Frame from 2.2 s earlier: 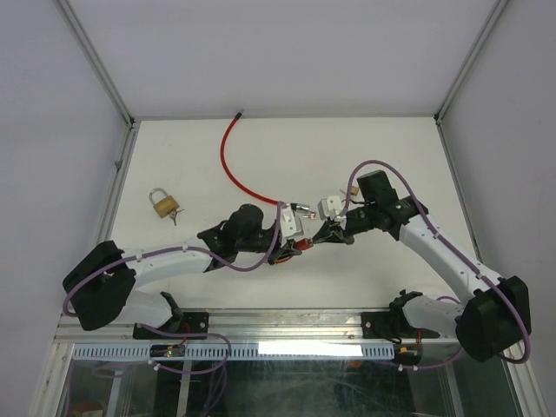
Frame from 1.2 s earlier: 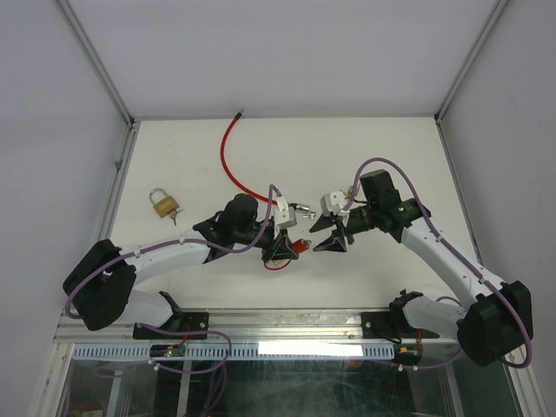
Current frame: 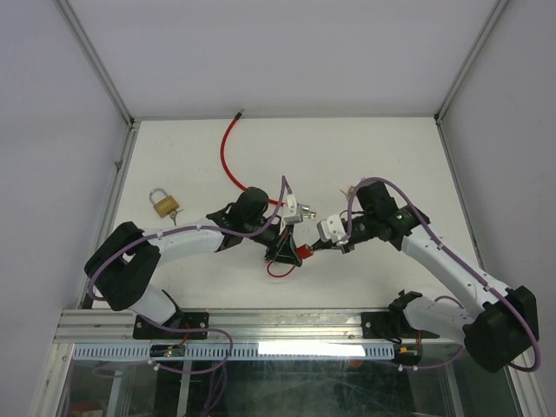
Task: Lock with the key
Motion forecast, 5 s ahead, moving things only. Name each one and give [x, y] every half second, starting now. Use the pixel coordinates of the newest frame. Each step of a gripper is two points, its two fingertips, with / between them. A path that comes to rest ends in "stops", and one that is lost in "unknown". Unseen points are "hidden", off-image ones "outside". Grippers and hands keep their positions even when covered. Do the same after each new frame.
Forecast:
red cable padlock: [295, 257] [291, 247] [291, 249] [290, 246] [276, 236] [258, 224] [267, 225] [282, 229] [291, 232] [296, 235] [297, 236]
small silver keys: [314, 248] [309, 239] [310, 242] [309, 237] hidden hidden hidden [315, 229] [319, 231] [325, 235] [326, 236]
robot's left gripper: [302, 262]/[301, 263] [296, 245]/[297, 247] [298, 251]/[298, 252] [300, 249]/[300, 250] [282, 239]/[283, 240] [265, 226]/[266, 228] [245, 205]/[246, 206] [277, 226]/[278, 227] [297, 240]/[298, 241] [303, 238]/[303, 240] [304, 239]/[304, 241]
robot's right gripper: [311, 248]/[311, 248] [308, 237]/[308, 237] [309, 241]/[309, 241] [315, 237]/[314, 233] [334, 214]/[337, 200] [342, 211]/[345, 198] [341, 217]/[343, 204] [335, 240]/[334, 213] [327, 240]/[324, 227] [325, 241]/[322, 231] [326, 242]/[323, 233]

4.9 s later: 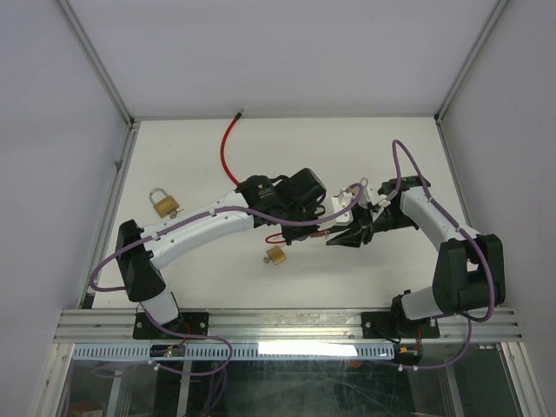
small silver keys: [327, 235] [323, 238] [319, 239] [317, 233] [316, 229] [316, 230] [316, 230] [316, 232] [316, 234] stops
robot's right gripper: [326, 242]/[323, 233] [326, 240]/[323, 232] [342, 236]/[341, 215] [323, 240]/[322, 217] [313, 236]/[312, 220] [312, 232]/[312, 227] [315, 236]/[314, 228] [313, 232]/[313, 231] [316, 237]/[314, 228] [314, 234]/[313, 231] [313, 237]/[313, 235]

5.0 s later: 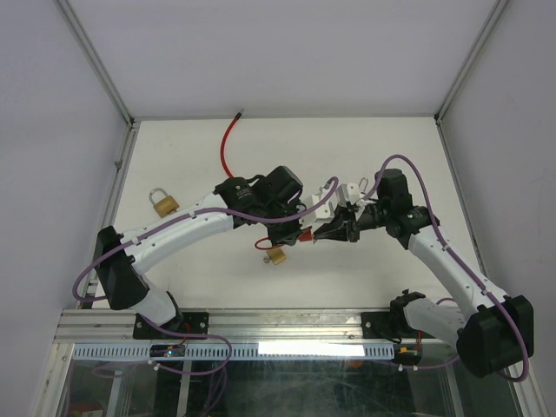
robot's right gripper: [313, 236]/[313, 235] [313, 239]/[313, 239] [315, 243]/[315, 243] [317, 241]/[317, 241] [314, 232]/[314, 232] [319, 239]/[319, 239] [319, 236]/[319, 236] [321, 232]/[321, 232] [324, 250]/[320, 231] [317, 246]/[316, 237] [315, 242]/[314, 236]

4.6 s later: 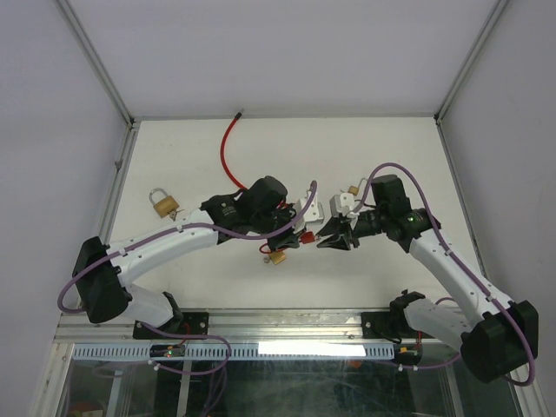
robot's right gripper: [316, 245]/[315, 237] [314, 241]/[314, 237] [315, 238]/[315, 232] [313, 238]/[313, 235] [313, 244]/[312, 239] [312, 241]/[312, 241] [311, 242]/[311, 240] [311, 245]/[311, 245] stops

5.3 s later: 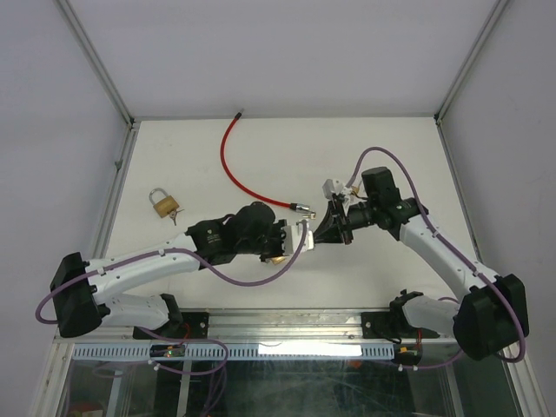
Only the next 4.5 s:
robot's left gripper: [289, 242]/[289, 244] [293, 243]/[294, 244] [289, 243]/[290, 245] [289, 246]/[289, 248] [292, 254]/[292, 256] [295, 250]/[295, 252] [292, 249]/[292, 251] [289, 265]/[289, 267] [292, 250]/[292, 252] [297, 249]/[297, 250]
robot's right gripper: [310, 240]/[310, 240] [314, 241]/[314, 241] [311, 240]/[311, 240] [311, 243]/[311, 243] [313, 244]/[313, 244] [317, 240]/[317, 240] [316, 240]/[316, 240] [318, 237]/[318, 236] [316, 259]/[311, 236] [310, 251]/[308, 236]

